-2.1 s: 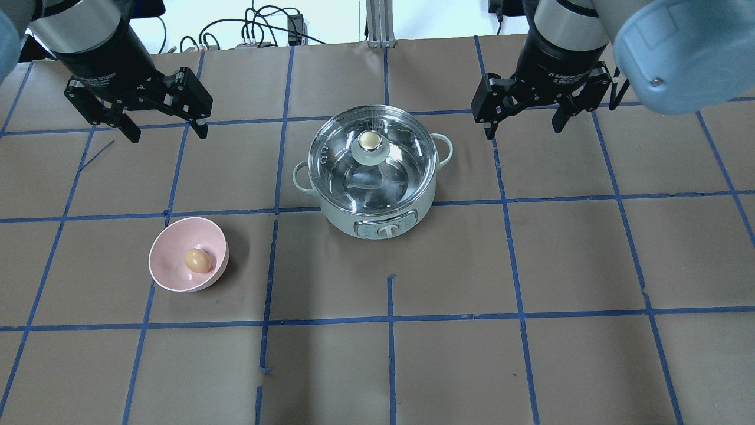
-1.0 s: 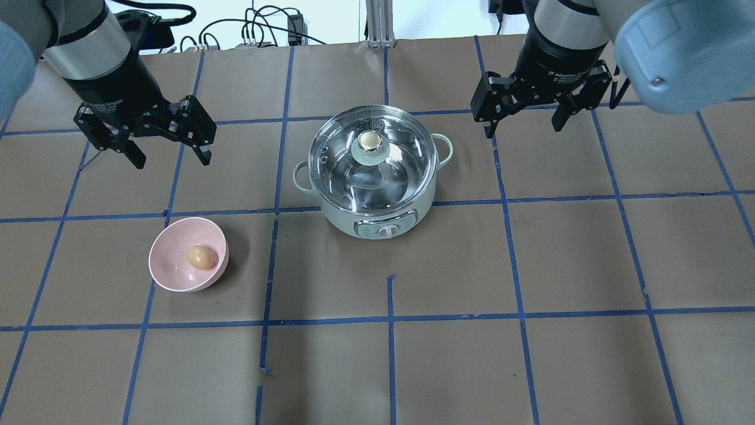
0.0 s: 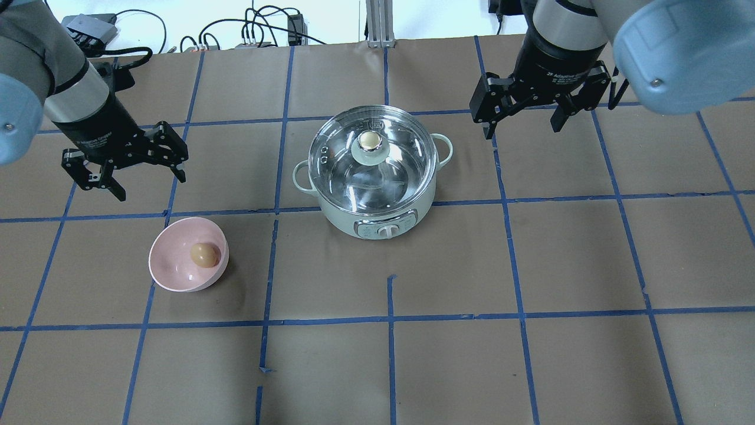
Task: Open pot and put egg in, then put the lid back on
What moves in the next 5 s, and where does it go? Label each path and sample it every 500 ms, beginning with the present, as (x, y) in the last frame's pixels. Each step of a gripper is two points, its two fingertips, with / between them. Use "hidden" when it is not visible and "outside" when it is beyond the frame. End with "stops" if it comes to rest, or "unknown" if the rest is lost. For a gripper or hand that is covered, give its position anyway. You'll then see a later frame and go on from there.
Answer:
glass pot lid with knob: (373, 158) (373, 158) (373, 158) (373, 158) (372, 158) (372, 158) (371, 157) (370, 154) (369, 156) (369, 157) (386, 147)
robot's left gripper: (129, 201)/(183, 182) (137, 218)/(185, 188) (155, 238)/(194, 204) (165, 256)/(197, 219) (163, 263)/(194, 225) (171, 264)/(200, 226) (177, 273)/(206, 236) (176, 275)/(206, 238) (178, 275)/(208, 239) (183, 275)/(213, 240) (183, 275)/(215, 242)
robot's right gripper: (487, 134)/(549, 128) (483, 133)/(544, 127) (414, 128)/(470, 122) (354, 141)/(404, 139) (351, 154)/(397, 153) (357, 153)/(386, 152) (356, 150)/(386, 150) (354, 145)/(385, 145) (349, 138)/(385, 138) (354, 140)/(382, 139) (359, 127)/(386, 127)

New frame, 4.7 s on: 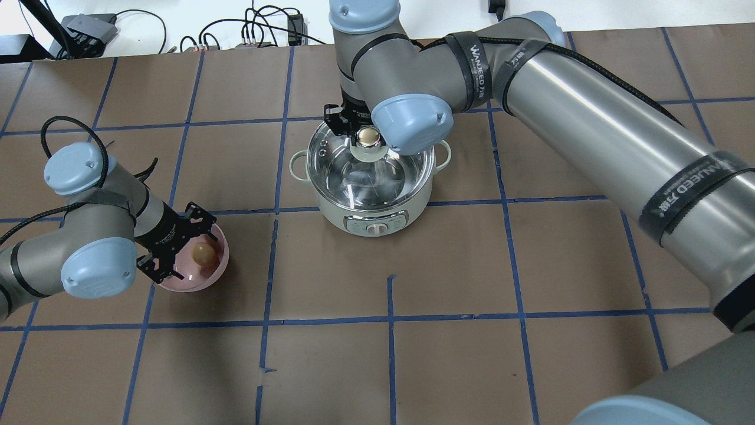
glass pot lid with knob: (369, 157) (396, 141) (448, 149) (504, 159) (536, 166) stops
robot's left gripper: (182, 275)/(214, 241) (185, 276)/(216, 242) (189, 276)/(221, 243) (188, 279)/(221, 247) (188, 280)/(222, 249) (190, 281)/(224, 251) (192, 282)/(226, 252) (192, 282)/(226, 252) (190, 279)/(224, 249) (188, 278)/(222, 247) (184, 272)/(217, 242)
robot's right gripper: (355, 139)/(381, 138) (374, 119)/(402, 119) (488, 124)/(522, 124) (515, 134)/(549, 133) (518, 141)/(553, 140) stops

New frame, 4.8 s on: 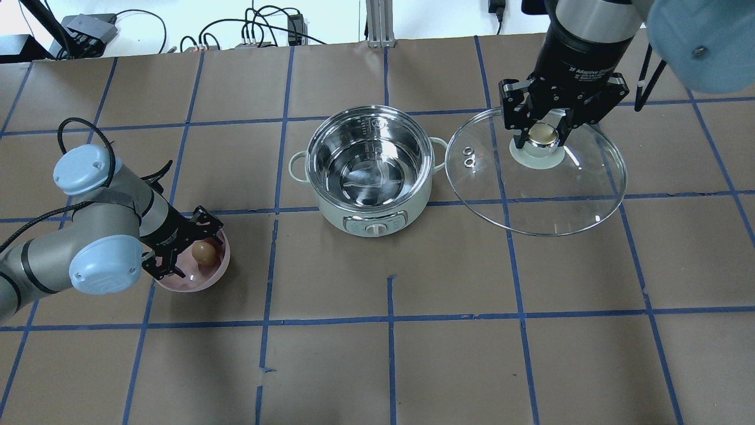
brown egg: (204, 254) (204, 254) (204, 254) (203, 254) (201, 254) (199, 253) (189, 238) (185, 218) (231, 169) (288, 142) (327, 150)
robot's left gripper: (185, 273)/(219, 243) (183, 272)/(217, 242) (185, 273)/(218, 244) (188, 274)/(220, 245) (196, 268)/(215, 251) (195, 264)/(212, 249) (187, 258)/(204, 242) (177, 234)/(196, 217) (232, 174)/(251, 156) (305, 151)/(323, 136) (327, 162)/(346, 147)

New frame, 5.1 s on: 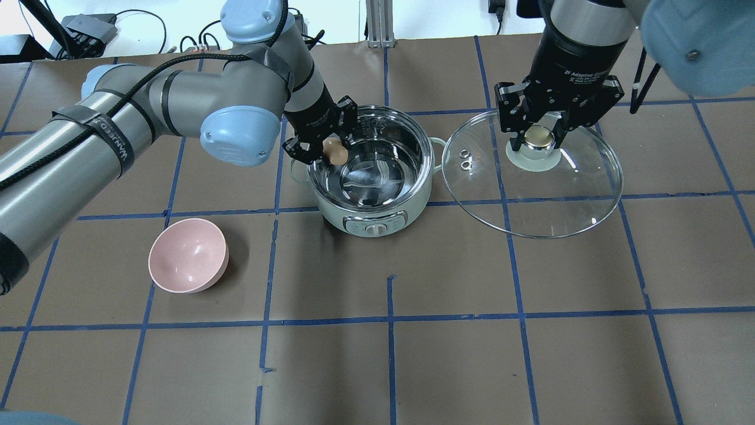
brown egg: (335, 151) (336, 174) (337, 184) stops
glass pot lid with knob: (532, 172) (525, 157) (463, 142) (386, 135) (373, 149) (370, 155) stops
robot's left gripper: (327, 163)/(347, 147) (256, 141)/(300, 116) (147, 154)/(205, 136) (129, 150)/(194, 142) (144, 153)/(210, 143) (129, 161)/(197, 152) (113, 152)/(181, 147) (118, 147)/(185, 139) (126, 146)/(191, 138) stops
robot's right gripper: (515, 146)/(549, 145) (516, 142)/(550, 139) (442, 105)/(471, 101) (366, 112)/(393, 109) (356, 128)/(381, 124) (353, 136)/(378, 132) (351, 136)/(376, 132) (353, 142)/(378, 138) (353, 143)/(378, 138) (347, 141)/(385, 133) (356, 119)/(410, 109)

